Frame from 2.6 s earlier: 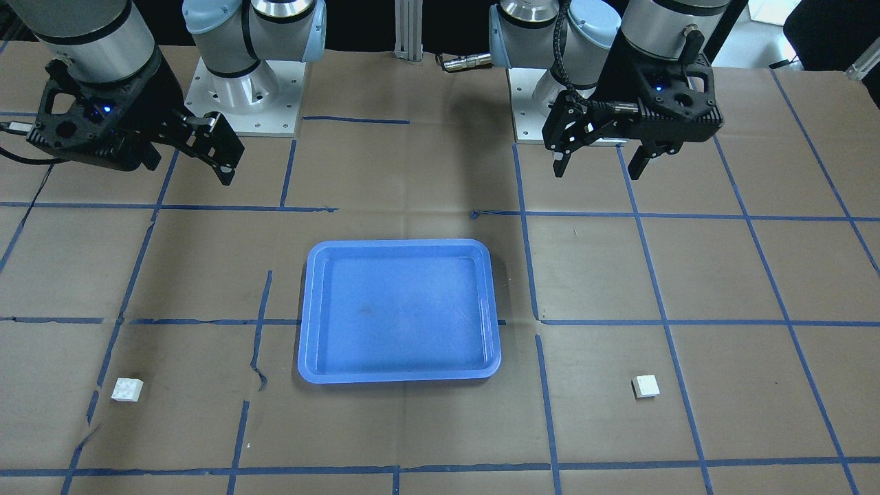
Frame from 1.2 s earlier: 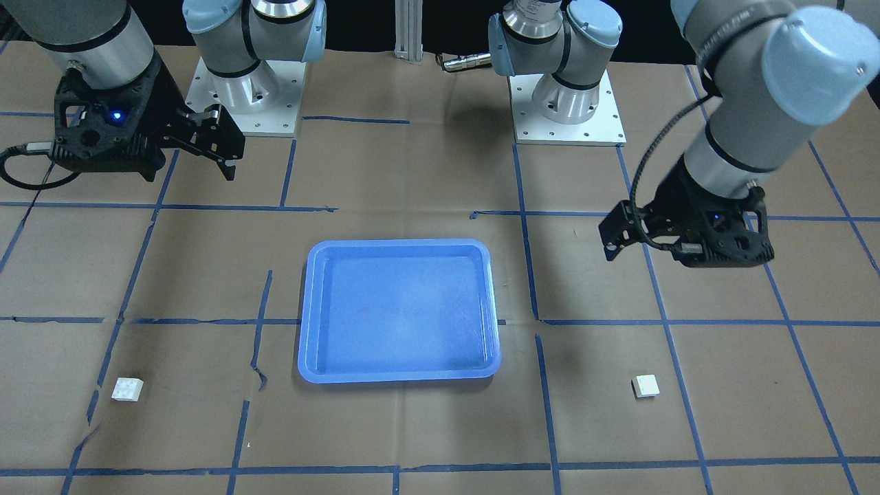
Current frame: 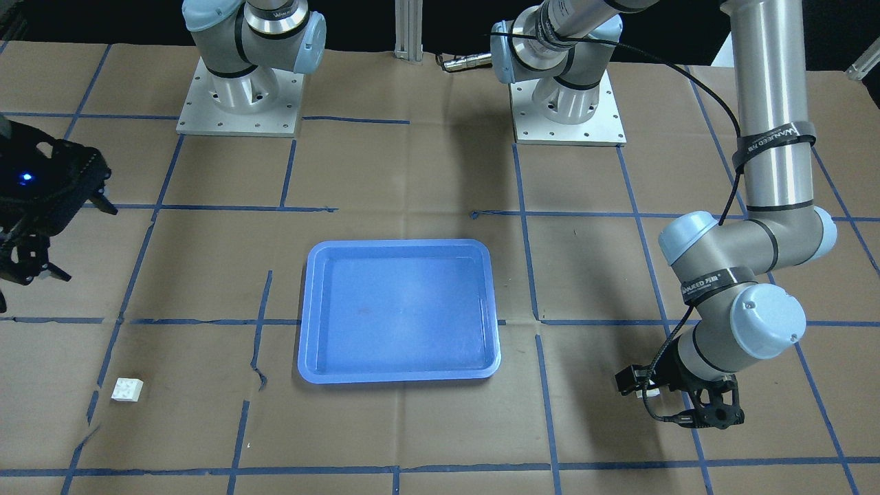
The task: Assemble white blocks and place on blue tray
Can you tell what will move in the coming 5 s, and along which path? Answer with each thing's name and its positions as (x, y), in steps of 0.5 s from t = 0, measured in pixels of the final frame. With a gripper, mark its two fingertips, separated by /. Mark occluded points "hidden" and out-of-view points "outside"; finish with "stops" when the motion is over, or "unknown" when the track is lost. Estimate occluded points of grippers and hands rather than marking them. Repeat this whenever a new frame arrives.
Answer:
small white block: (645, 386) (645, 386) (645, 386) hidden hidden hidden (411, 294) stops
small white block: (126, 391) (126, 391) (126, 391) (126, 391) (126, 391) (126, 391) (125, 391) (108, 393) (139, 372) (186, 344) (234, 316)
robot's left gripper: (666, 386)/(621, 390) (652, 389)/(632, 391) (649, 385)/(631, 385) (556, 368)/(536, 359) (460, 340)/(450, 323) (400, 312)/(398, 294) (402, 303)/(401, 286) (408, 300)/(407, 283) (407, 305)/(406, 285) (414, 299)/(410, 264) (499, 225)/(480, 178)
robot's right gripper: (114, 213)/(68, 272) (60, 262)/(27, 327) (65, 321)/(42, 383) (101, 355)/(81, 412) (127, 364)/(109, 419) (133, 365)/(117, 414) (133, 381)/(126, 402) (117, 385)/(109, 407) (119, 364)/(110, 386) (180, 325)/(174, 345) (241, 308)/(237, 328)

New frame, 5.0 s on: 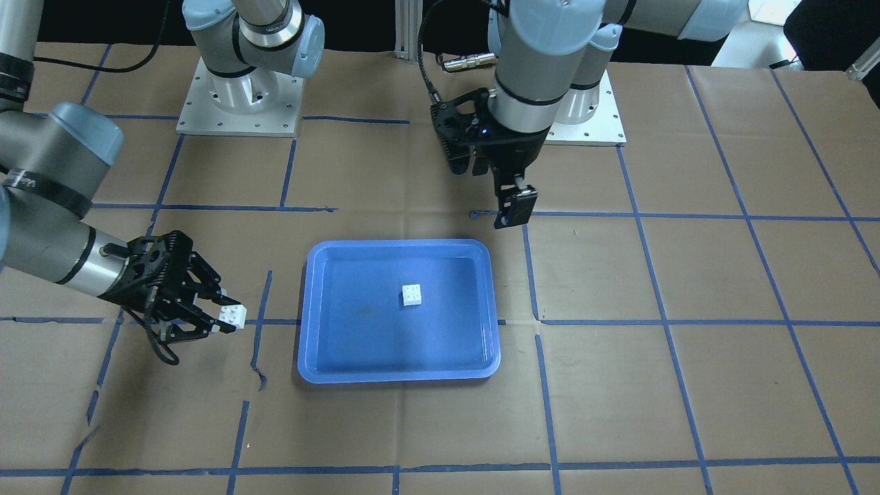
small white block: (232, 316) (317, 312) (359, 307) (374, 301) (388, 295) (392, 294) stops
robot's left gripper: (497, 226)/(478, 180) (584, 192)/(536, 152) (605, 177)/(541, 163) (606, 171)/(542, 163) stops
robot's right gripper: (240, 308)/(235, 329) (322, 308)/(317, 327) (379, 291)/(374, 308) (386, 289)/(383, 305) (393, 288)/(390, 304) stops

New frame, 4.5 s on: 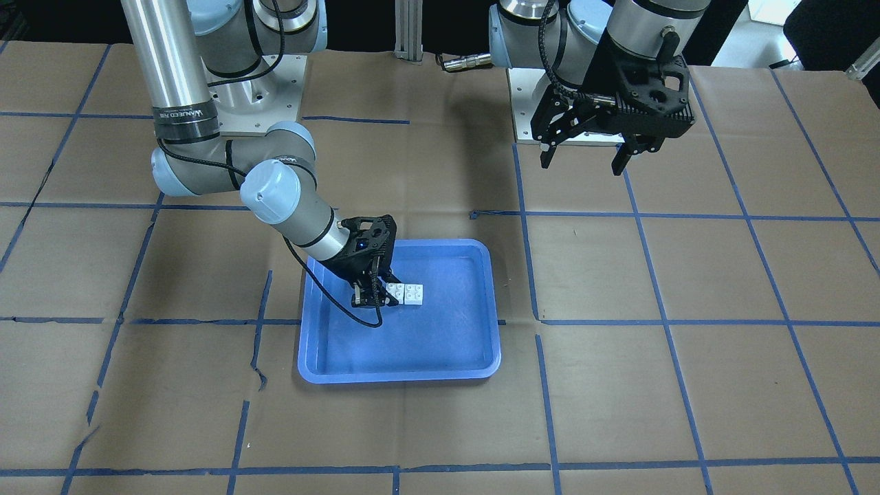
robot's left gripper: (611, 171)/(547, 164) (611, 171)/(547, 164) (611, 171)/(547, 163) (611, 171)/(547, 163) (612, 171)/(547, 163) (622, 168)/(555, 163) (628, 166)/(561, 162) stops
robot's right gripper: (398, 287)/(396, 303) (398, 287)/(396, 303) (399, 286)/(396, 304) (398, 272)/(391, 314) (397, 276)/(387, 319) (380, 260)/(364, 308) (329, 245)/(292, 289) (265, 235)/(201, 259) (220, 191)/(148, 192) (234, 163)/(163, 157) (237, 164)/(167, 158)

